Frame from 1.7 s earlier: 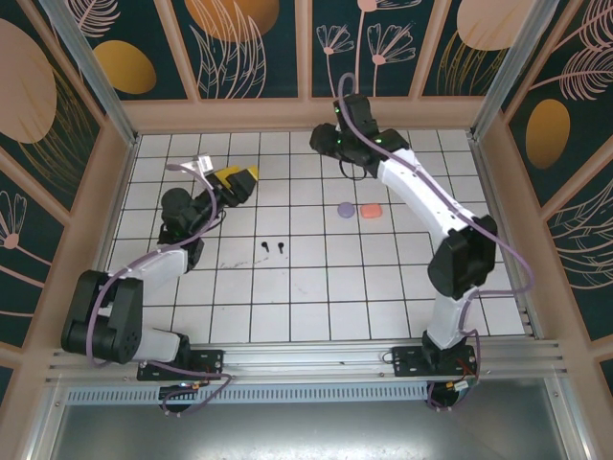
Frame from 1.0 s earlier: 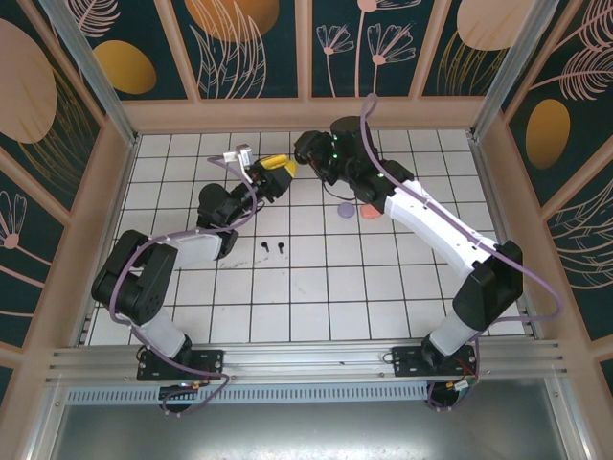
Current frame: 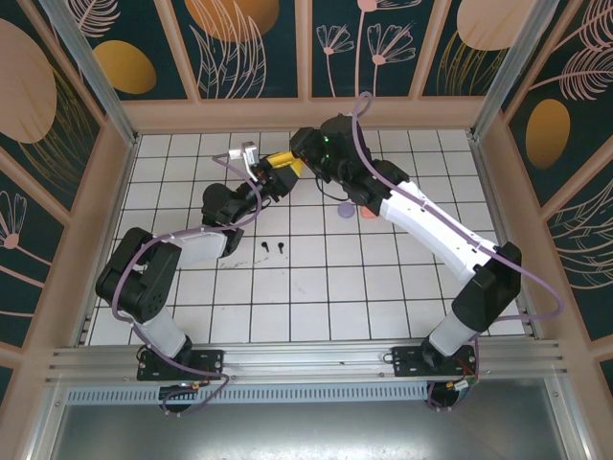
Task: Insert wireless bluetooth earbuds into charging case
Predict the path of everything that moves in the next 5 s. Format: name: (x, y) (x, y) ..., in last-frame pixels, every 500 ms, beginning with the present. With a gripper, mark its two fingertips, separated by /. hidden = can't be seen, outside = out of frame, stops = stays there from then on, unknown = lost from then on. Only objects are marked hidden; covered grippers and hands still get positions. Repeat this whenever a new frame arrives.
black charging case: (297, 152) hidden hidden hidden hidden hidden (315, 179) stops
robot's left gripper: (295, 153)/(301, 160) (297, 151)/(301, 155) (299, 150)/(301, 153) (299, 150)/(301, 152) (305, 159)/(307, 161) (312, 178)/(313, 180) stops
robot's right gripper: (296, 138)/(307, 148) (292, 140)/(304, 150) (294, 138)/(306, 149) (289, 134)/(309, 150) (354, 130)/(376, 138) (326, 176)/(344, 167) (318, 182)/(334, 173) (332, 172)/(347, 166) (332, 176)/(346, 169) (317, 176)/(330, 169) (329, 172)/(342, 167)

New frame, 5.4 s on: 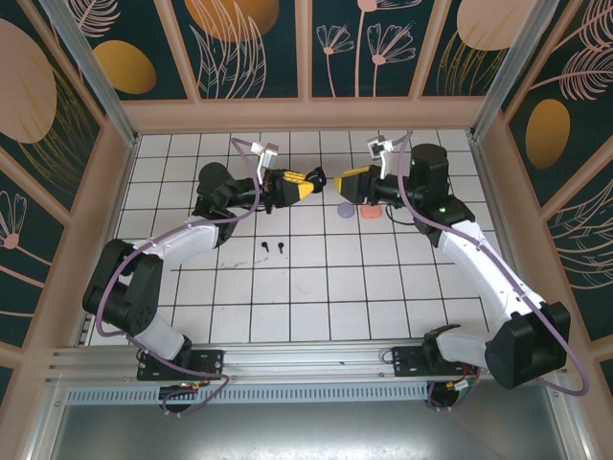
black charging case: (316, 179) (317, 179) (319, 176) (320, 176) (320, 174) (327, 168) (322, 175) (312, 183) (306, 185) (306, 182) (275, 157)
robot's left gripper: (313, 182)/(313, 185) (315, 179)/(315, 182) (317, 179)/(316, 182) (319, 179)/(318, 182) (319, 178)/(319, 180) (316, 171)/(320, 182) (306, 162)/(312, 179) (307, 182)/(311, 196) (309, 188)/(311, 196) (310, 190)/(311, 194) (278, 162)/(280, 166)
robot's right gripper: (335, 181)/(343, 174) (328, 183)/(335, 178) (329, 179)/(336, 173) (328, 177)/(334, 172) (328, 173)/(328, 172) (335, 167)/(335, 167) (334, 171)/(335, 170) (322, 178)/(322, 178) (316, 183)/(316, 183) (315, 182)/(319, 178) (324, 193)/(338, 184)

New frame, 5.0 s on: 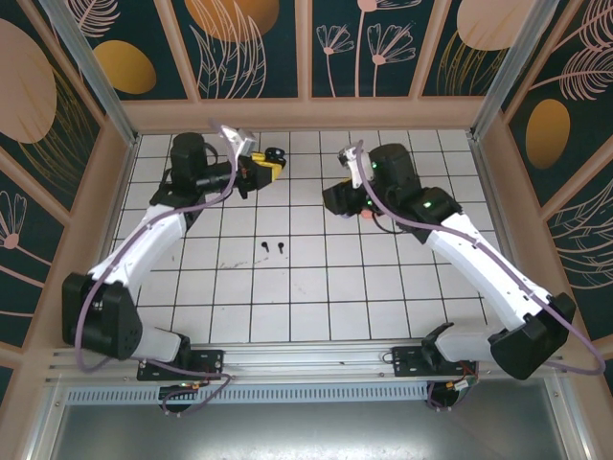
black charging case: (275, 157) (242, 133) (222, 127) (202, 122) (201, 124) (201, 125) (202, 126) (218, 135) (233, 144) (254, 153) (283, 163)
robot's left gripper: (277, 162)/(280, 165) (246, 136)/(250, 139) (214, 123)/(219, 125) (207, 124)/(211, 125) (206, 125)/(210, 126) (206, 127)/(210, 128) (207, 127)/(211, 128) (212, 129)/(215, 131) (219, 140)/(223, 142) (267, 163)/(271, 168) (291, 167)/(294, 172)
robot's right gripper: (323, 194)/(338, 185) (282, 233)/(294, 229) (260, 233)/(271, 229) (260, 242)/(270, 238) (258, 245)/(267, 241) (259, 246)/(267, 242) (260, 245)/(265, 244) (263, 243)/(265, 242) (279, 185)/(281, 184) (310, 136)/(312, 136) (309, 141)/(311, 141)

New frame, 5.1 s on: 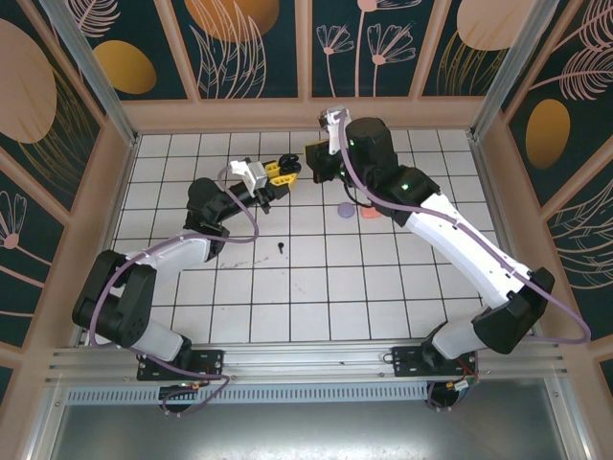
robot's right gripper: (307, 146)/(309, 145) (296, 150)/(298, 150) (292, 157)/(294, 157) (291, 157)/(293, 156) (284, 161)/(286, 161) (286, 161)/(288, 160) (291, 161)/(292, 160) (291, 161)/(292, 161) (288, 163)/(290, 162) (285, 167)/(293, 164) (294, 137)/(320, 133)

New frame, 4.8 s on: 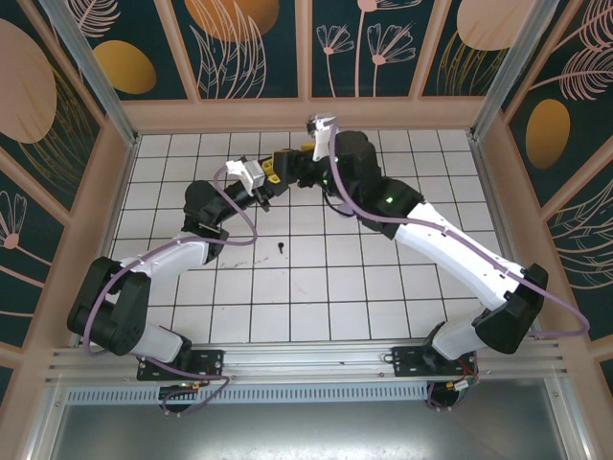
black charging case: (284, 160) (274, 154) (247, 146) (228, 145) (225, 145) (225, 145) (225, 145) (232, 150) (248, 161) (274, 166) (287, 163)
black earbud: hidden (269, 152) (244, 145) (225, 145) (222, 145) (222, 145) (222, 145) (229, 150) (245, 160) (271, 164) (284, 161)
robot's left gripper: (290, 162)/(294, 167) (279, 157)/(284, 163) (249, 146)/(255, 150) (230, 146)/(236, 149) (229, 146)/(235, 149) (228, 145)/(234, 149) (228, 145)/(234, 149) (235, 150)/(241, 154) (249, 161)/(254, 166) (284, 172)/(287, 178) (292, 164)/(296, 170)
robot's right gripper: (277, 153)/(302, 145) (324, 150)/(349, 152) (300, 229)/(317, 229) (276, 241)/(290, 239) (275, 246)/(286, 244) (276, 245)/(285, 244) (279, 245)/(283, 244) (284, 232)/(287, 232) (300, 173)/(304, 173) (304, 128)/(308, 128) (303, 139)/(307, 139)

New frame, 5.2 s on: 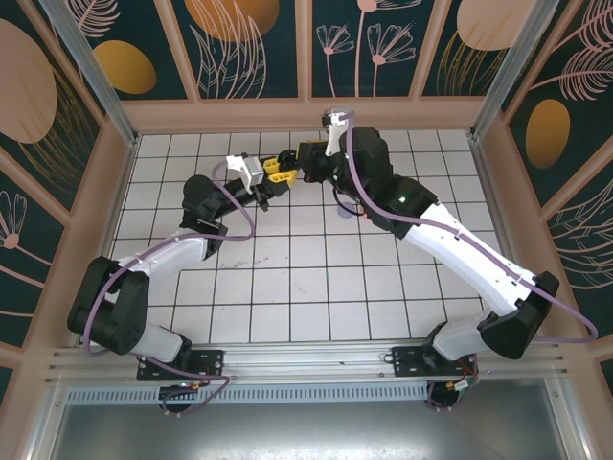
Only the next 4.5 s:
robot's right gripper: (301, 144)/(305, 143) (293, 149)/(297, 149) (293, 150)/(296, 149) (292, 154)/(294, 154) (295, 156)/(296, 156) (297, 153)/(298, 153) (298, 150)/(299, 149) (297, 150)/(298, 150) (296, 153)/(297, 152) (290, 158)/(292, 158)

